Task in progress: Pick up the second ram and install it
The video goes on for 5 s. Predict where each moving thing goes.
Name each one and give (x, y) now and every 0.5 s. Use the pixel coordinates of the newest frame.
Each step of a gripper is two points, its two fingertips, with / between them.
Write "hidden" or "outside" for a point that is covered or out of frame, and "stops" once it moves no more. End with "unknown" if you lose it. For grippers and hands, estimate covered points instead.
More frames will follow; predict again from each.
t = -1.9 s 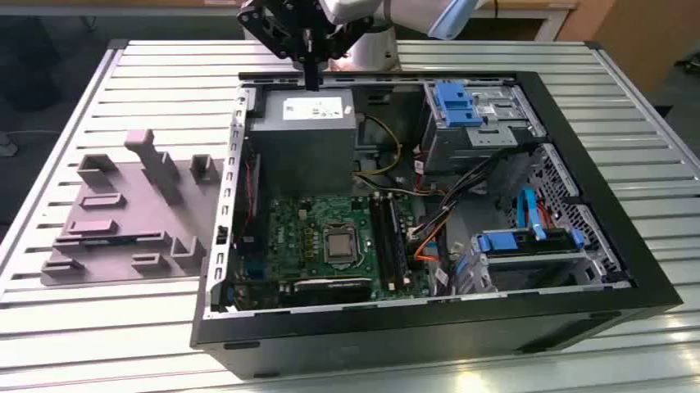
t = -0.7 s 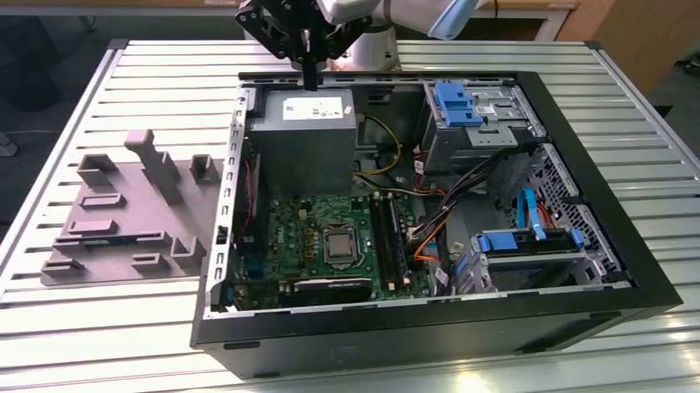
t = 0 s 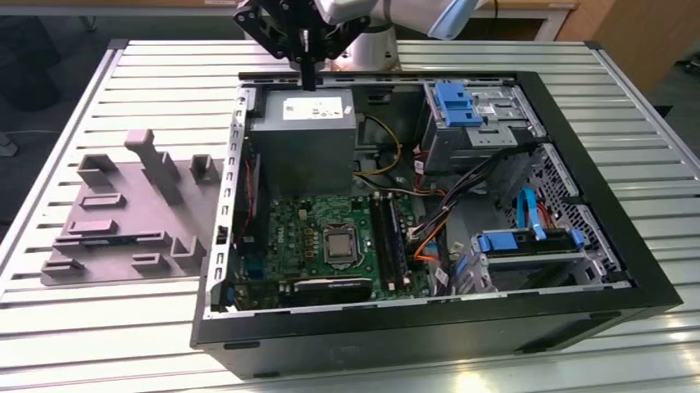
gripper: (311, 90)/(311, 90) (310, 90)/(309, 90) (309, 90)/(308, 90) (308, 90)/(307, 90) (307, 90)/(306, 90) (306, 90)/(305, 90) (302, 90)/(301, 90) stops

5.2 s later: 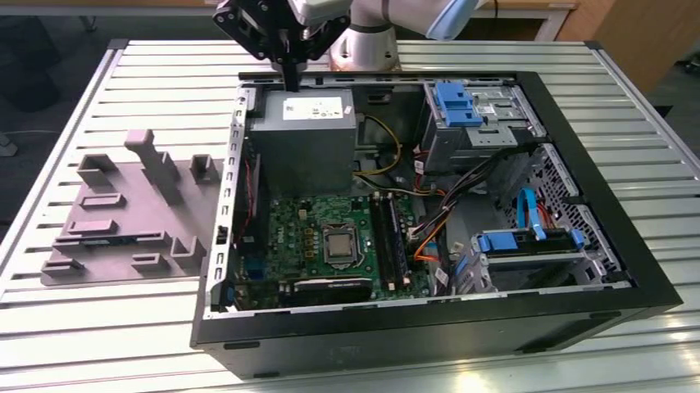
gripper: (295, 91)/(295, 91) (292, 91)/(291, 91) (289, 91)/(288, 91) (287, 91)/(286, 91) (285, 91)/(284, 91) (282, 91)/(282, 91) (280, 91)/(279, 91) (277, 91)/(277, 91) (275, 91)/(275, 91) stops

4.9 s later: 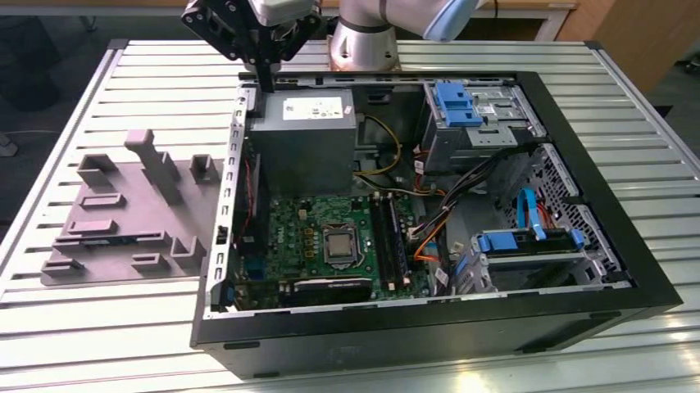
gripper: (271, 91)/(271, 91) (269, 91)/(268, 91) (267, 92)/(267, 92) (267, 92)/(266, 92) (265, 92)/(265, 92) (263, 92)/(263, 92) (261, 92)/(260, 92) (259, 92)/(258, 92) (257, 92)/(256, 92) stops

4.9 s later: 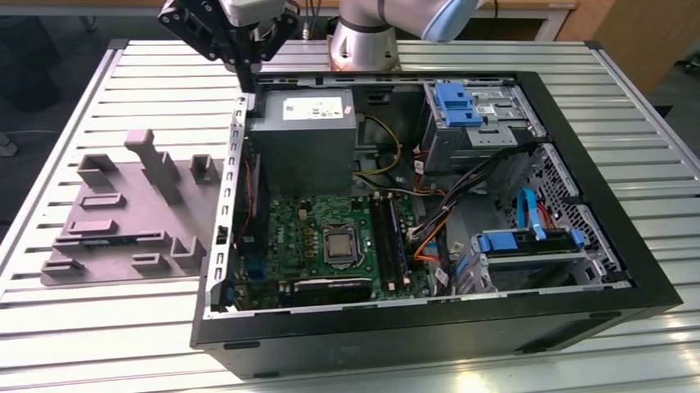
gripper: (253, 92)/(253, 92) (251, 92)/(250, 92) (249, 92)/(249, 92) (247, 92)/(247, 92) (246, 92)/(245, 92) (244, 92)/(243, 92) (242, 92)/(241, 92) (240, 92)/(240, 92) (238, 92)/(238, 92) stops

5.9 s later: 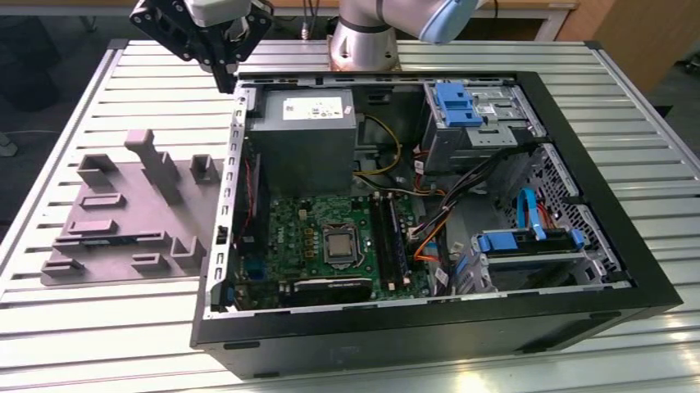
gripper: (231, 92)/(231, 92) (229, 92)/(228, 92) (227, 92)/(226, 92) (226, 92)/(225, 92) (225, 92)/(224, 92) (223, 92)/(223, 92) (219, 93)/(219, 93) (216, 93)/(216, 93) (213, 93)/(213, 93) (210, 93)/(210, 93) (207, 93)/(207, 93)

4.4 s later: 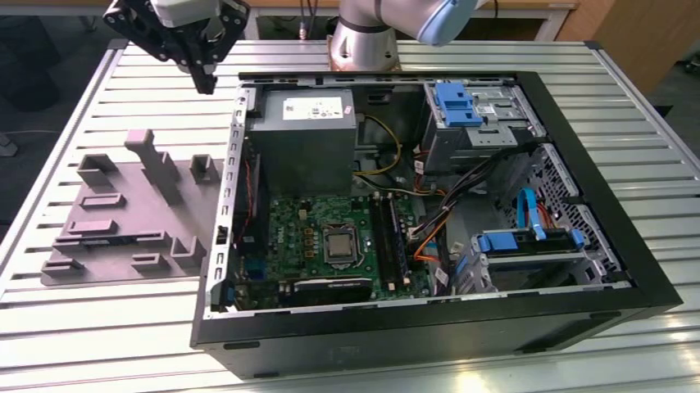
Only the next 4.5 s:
gripper: (211, 93)/(210, 93) (208, 93)/(207, 93) (205, 93)/(204, 93) (202, 93)/(201, 93) (199, 93)/(198, 93) (195, 93)/(195, 93) (192, 93)/(191, 93) (188, 93)/(187, 93) (184, 94)/(184, 94) (182, 94)/(181, 94)

